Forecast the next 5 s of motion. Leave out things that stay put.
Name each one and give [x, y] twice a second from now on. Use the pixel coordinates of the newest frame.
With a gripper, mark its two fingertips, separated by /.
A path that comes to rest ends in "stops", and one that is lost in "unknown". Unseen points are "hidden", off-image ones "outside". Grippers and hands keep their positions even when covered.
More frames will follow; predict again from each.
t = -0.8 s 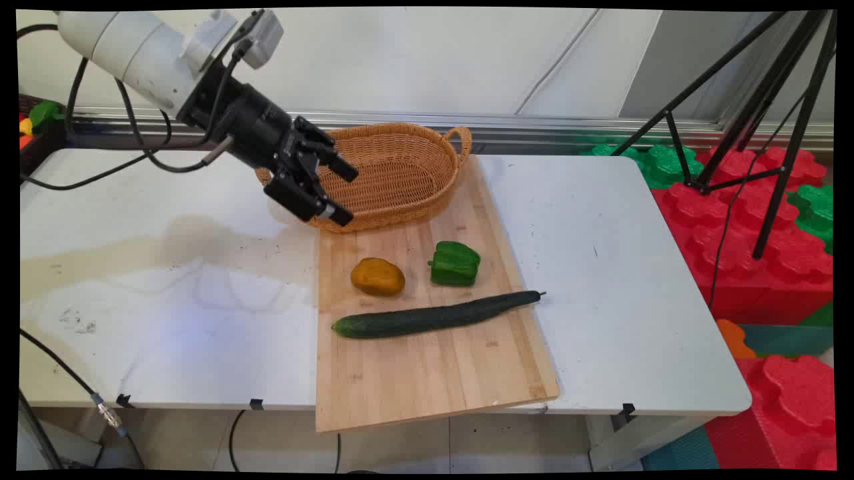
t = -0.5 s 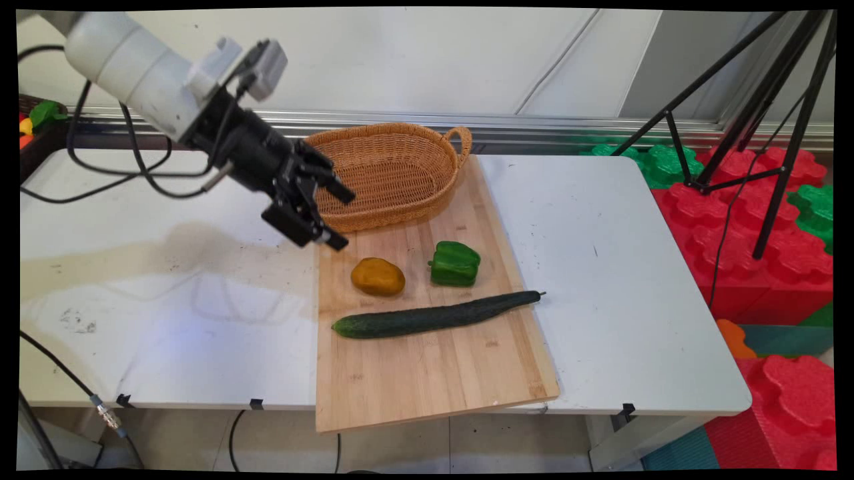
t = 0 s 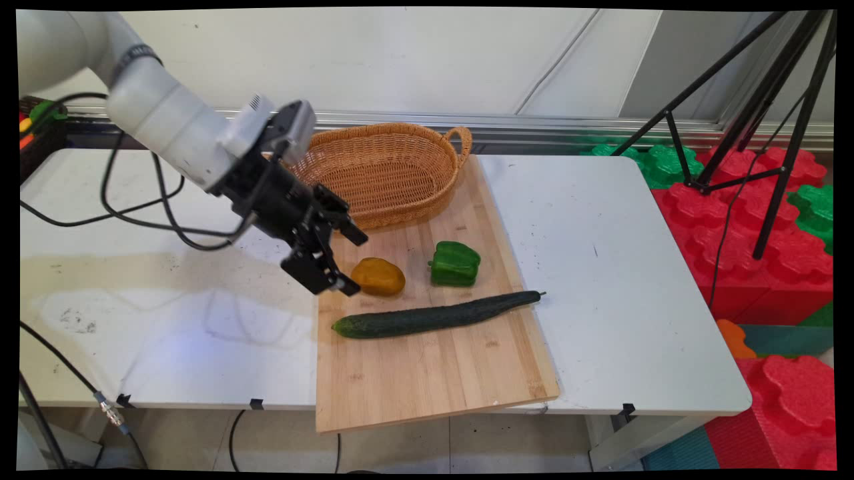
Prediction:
long dark green cucumber: [435, 317] [435, 317] [435, 317] [435, 317] [435, 317] [436, 316] [436, 312] [435, 301] [429, 282] [413, 246] [396, 208]
black robot gripper: [355, 291]/[363, 240] [384, 308]/[391, 258] [412, 324]/[419, 276] [431, 339]/[435, 289] [435, 343]/[439, 292] [438, 330]/[439, 306] [438, 326]/[439, 303] [436, 315]/[435, 292] [429, 297]/[428, 273] [411, 261]/[410, 237] [394, 223]/[392, 199]

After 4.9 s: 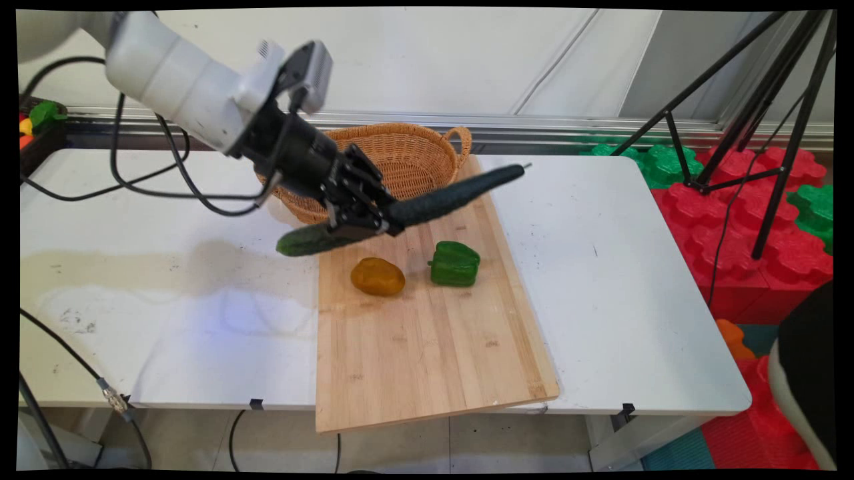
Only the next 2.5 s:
long dark green cucumber: [399, 215] [379, 166] [376, 143] [382, 136] [383, 151] [377, 181]
black robot gripper: [396, 229]/[395, 205] [378, 180]/[376, 157] [376, 156]/[374, 135] [382, 146]/[380, 128] [383, 160]/[380, 141] [382, 175]/[378, 153]

